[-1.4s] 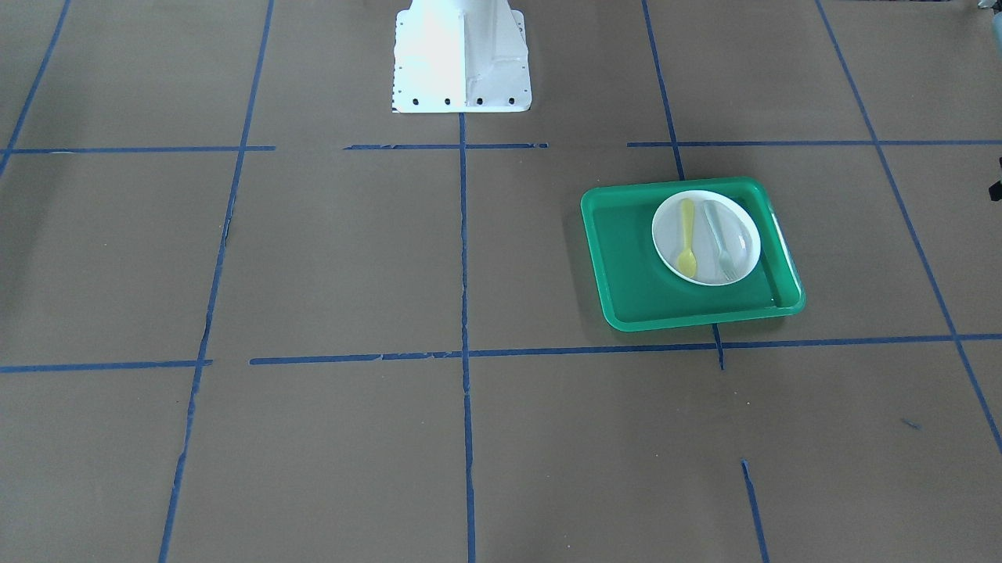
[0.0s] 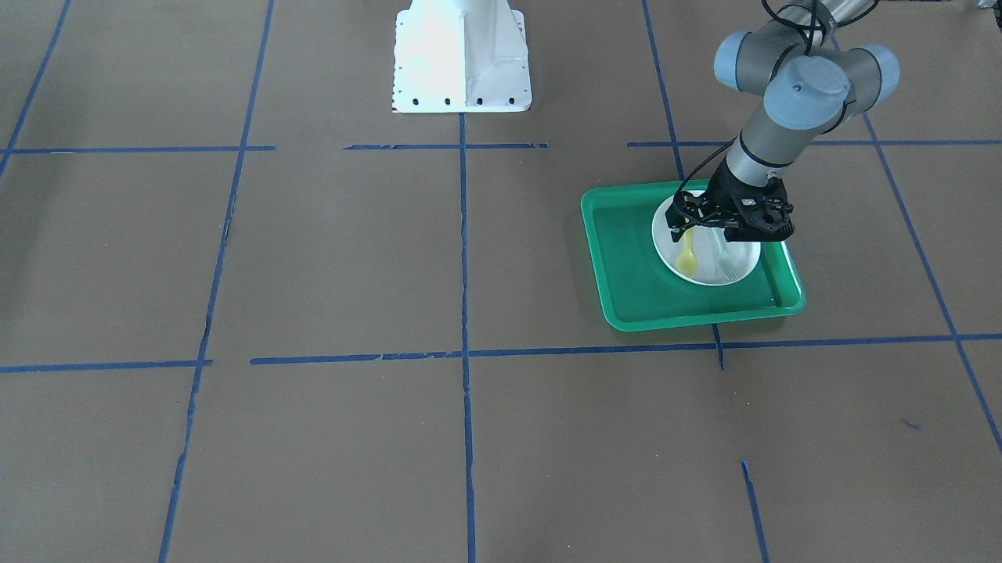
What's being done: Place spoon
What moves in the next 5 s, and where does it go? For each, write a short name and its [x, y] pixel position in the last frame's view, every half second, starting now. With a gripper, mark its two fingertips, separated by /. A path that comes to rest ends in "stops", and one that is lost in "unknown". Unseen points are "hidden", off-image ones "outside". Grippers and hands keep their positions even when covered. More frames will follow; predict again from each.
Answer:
yellow plastic spoon: [687, 241] [687, 241] [687, 241] [687, 241] [691, 237] [696, 232] [696, 229] [670, 238] [644, 246] [631, 250] [625, 252]
robot's left gripper: [724, 243]/[675, 243] [712, 244]/[671, 244] [707, 245]/[671, 245] [702, 247]/[673, 246] [695, 248]/[678, 248] [693, 247]/[685, 247] [719, 231]/[710, 231] [711, 242]/[702, 242] [647, 252]/[638, 252] [628, 252]/[620, 252] [627, 255]/[619, 255]

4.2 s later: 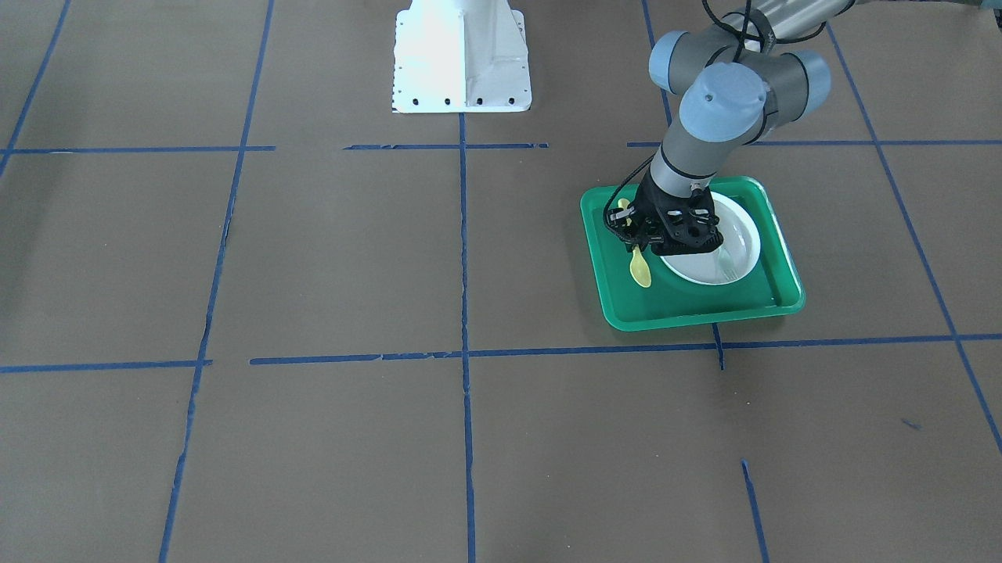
robot's left gripper: [634, 252]/[626, 252] [627, 253]/[619, 253] [627, 255]/[618, 255] [648, 243]/[600, 243] [700, 225]/[641, 222] [839, 237]/[770, 227] outside/[961, 215] outside outside outside outside

